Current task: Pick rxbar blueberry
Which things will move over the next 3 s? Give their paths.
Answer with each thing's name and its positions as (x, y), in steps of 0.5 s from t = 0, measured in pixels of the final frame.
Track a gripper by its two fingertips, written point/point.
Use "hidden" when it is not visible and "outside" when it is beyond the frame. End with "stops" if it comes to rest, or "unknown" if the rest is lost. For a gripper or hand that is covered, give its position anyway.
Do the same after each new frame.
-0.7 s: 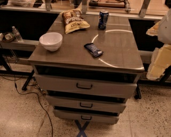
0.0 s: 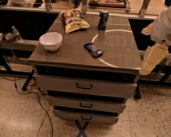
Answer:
robot gripper: (143, 73)/(143, 32) (127, 69)/(129, 33) (110, 64)/(115, 35) (96, 61)/(103, 37) (88, 62)/(95, 40) (87, 59)/(92, 46) (89, 55)/(92, 50)

